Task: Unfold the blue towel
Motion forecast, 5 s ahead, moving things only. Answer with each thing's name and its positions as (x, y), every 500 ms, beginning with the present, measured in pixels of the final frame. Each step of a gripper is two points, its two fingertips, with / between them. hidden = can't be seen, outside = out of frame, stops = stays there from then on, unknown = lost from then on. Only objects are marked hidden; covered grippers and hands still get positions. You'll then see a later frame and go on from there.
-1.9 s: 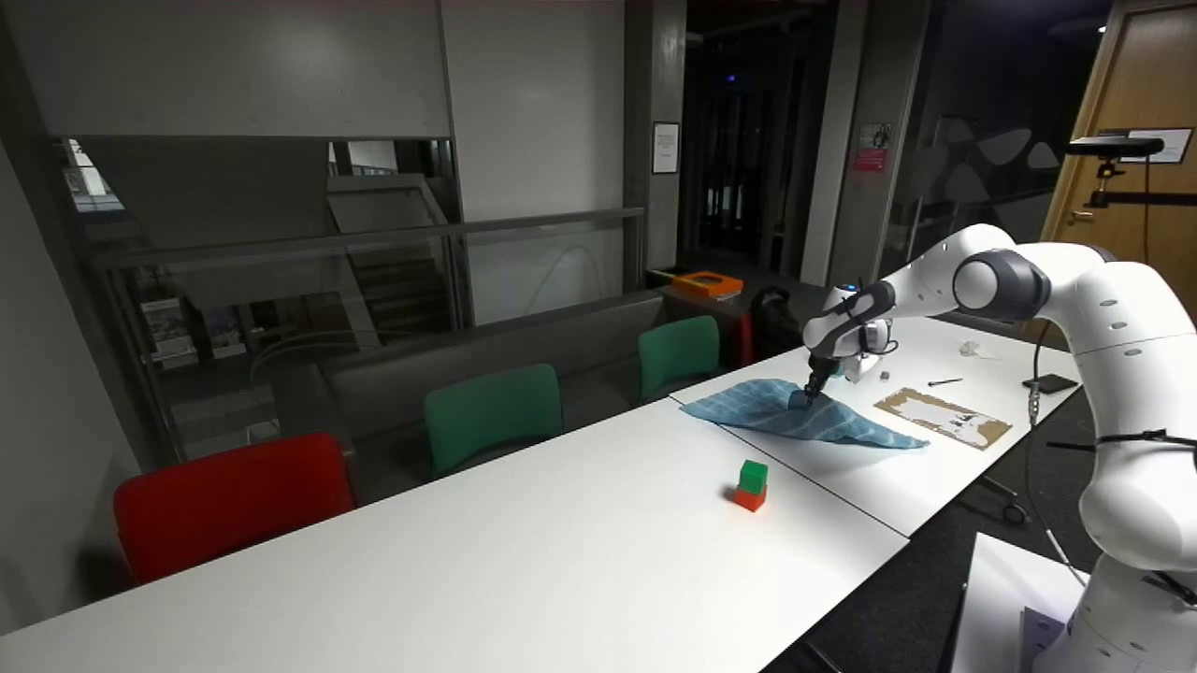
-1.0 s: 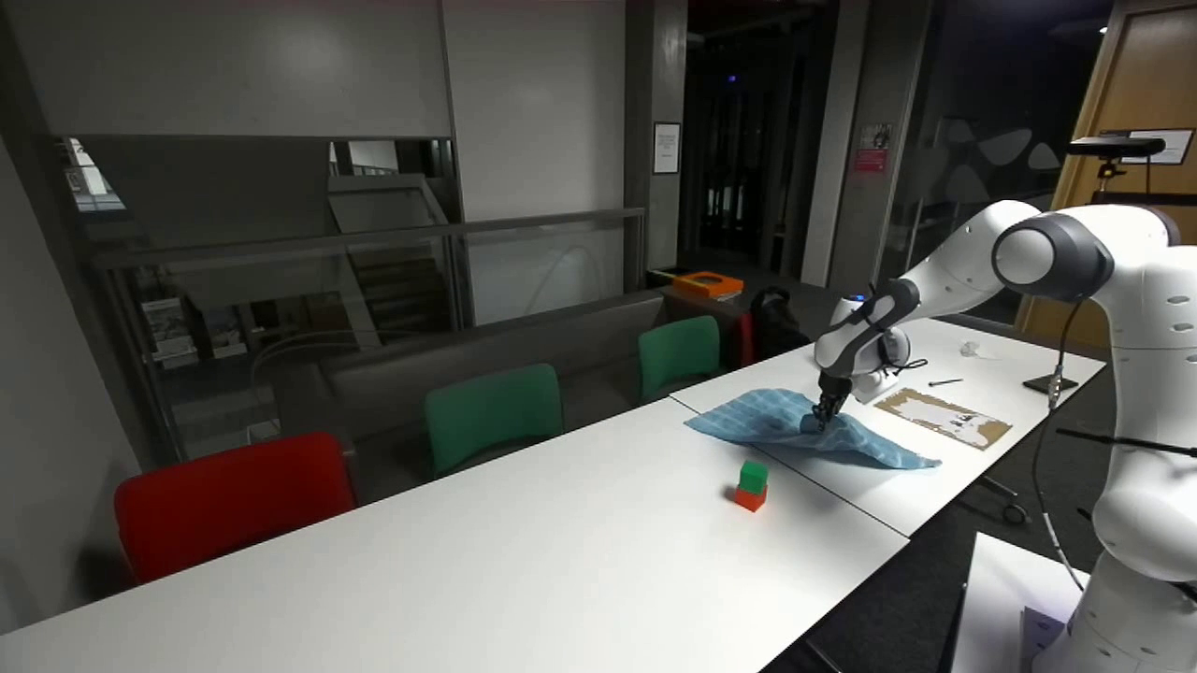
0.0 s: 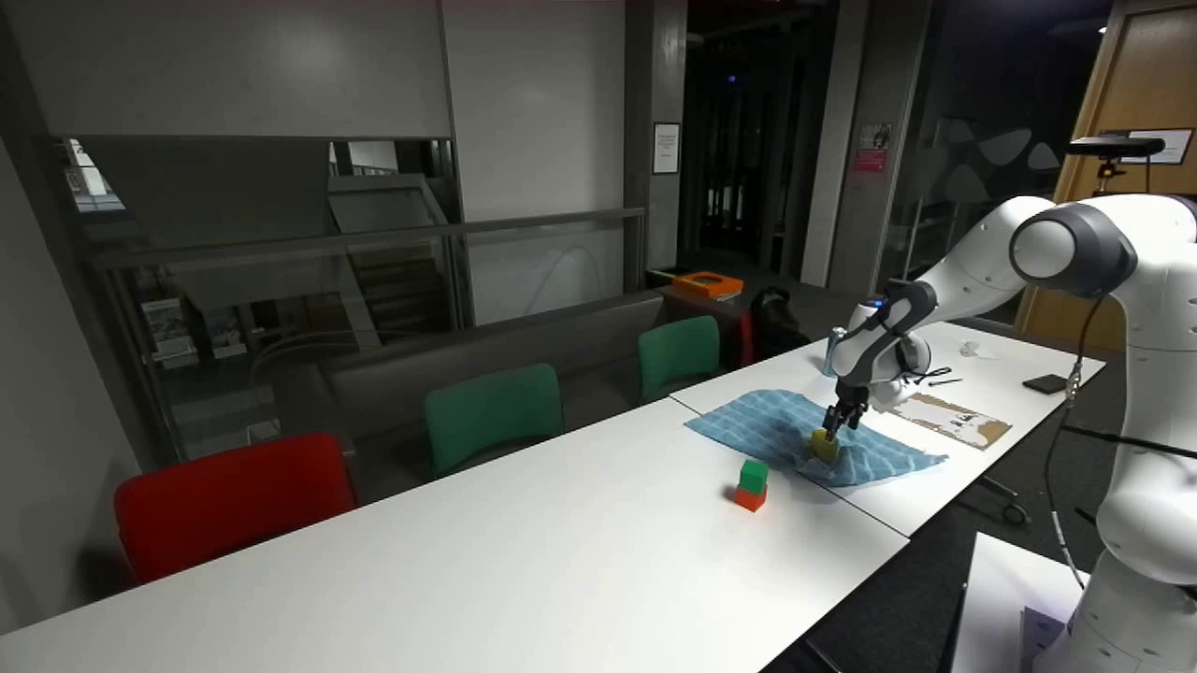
gripper: (850, 428)/(829, 441) (853, 431)/(834, 445) (853, 432)/(839, 450) (845, 439)/(839, 448) (844, 439)/(839, 448) (853, 442)/(844, 461) (854, 439)/(845, 457) (849, 436)/(845, 452) (847, 444)/(845, 458) (844, 447)/(842, 461) (839, 451)/(838, 466)

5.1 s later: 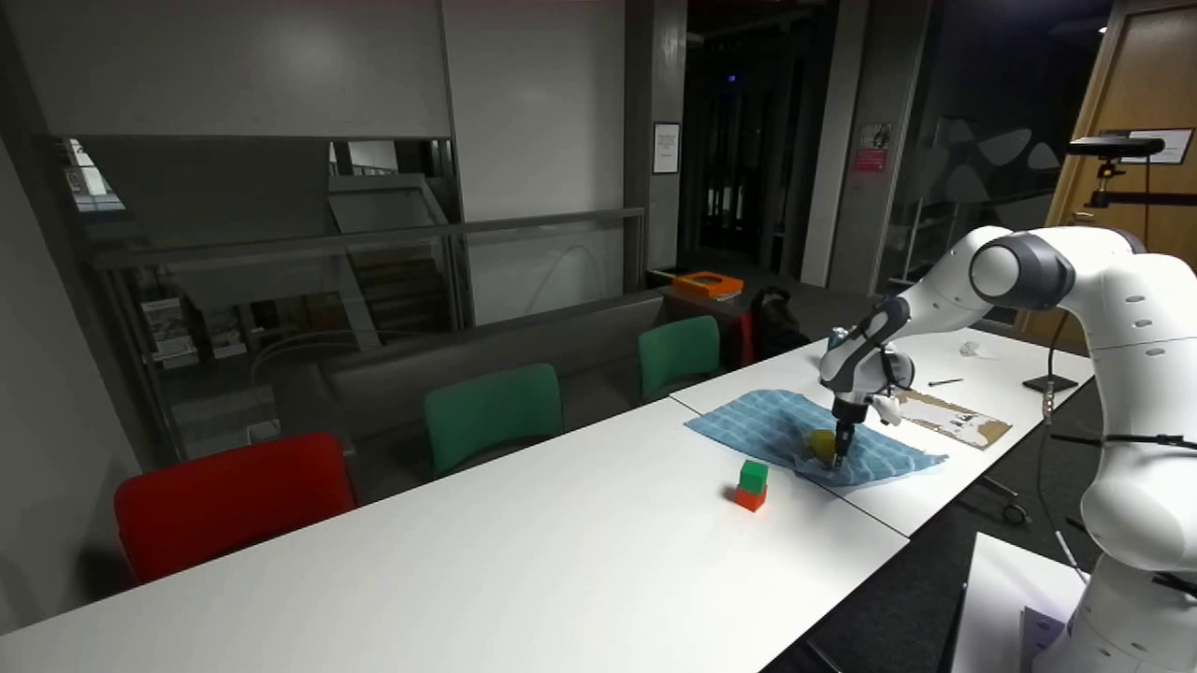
gripper: (838, 451)/(837, 467) (837, 455)/(836, 471) (836, 459)/(835, 470) (839, 462)/(839, 463) (851, 463)/(850, 464) (859, 462)/(858, 464) (869, 468)/(868, 470) (875, 474)/(871, 480) (879, 467)/(870, 483) (877, 454)/(866, 472) (874, 446)/(863, 463)

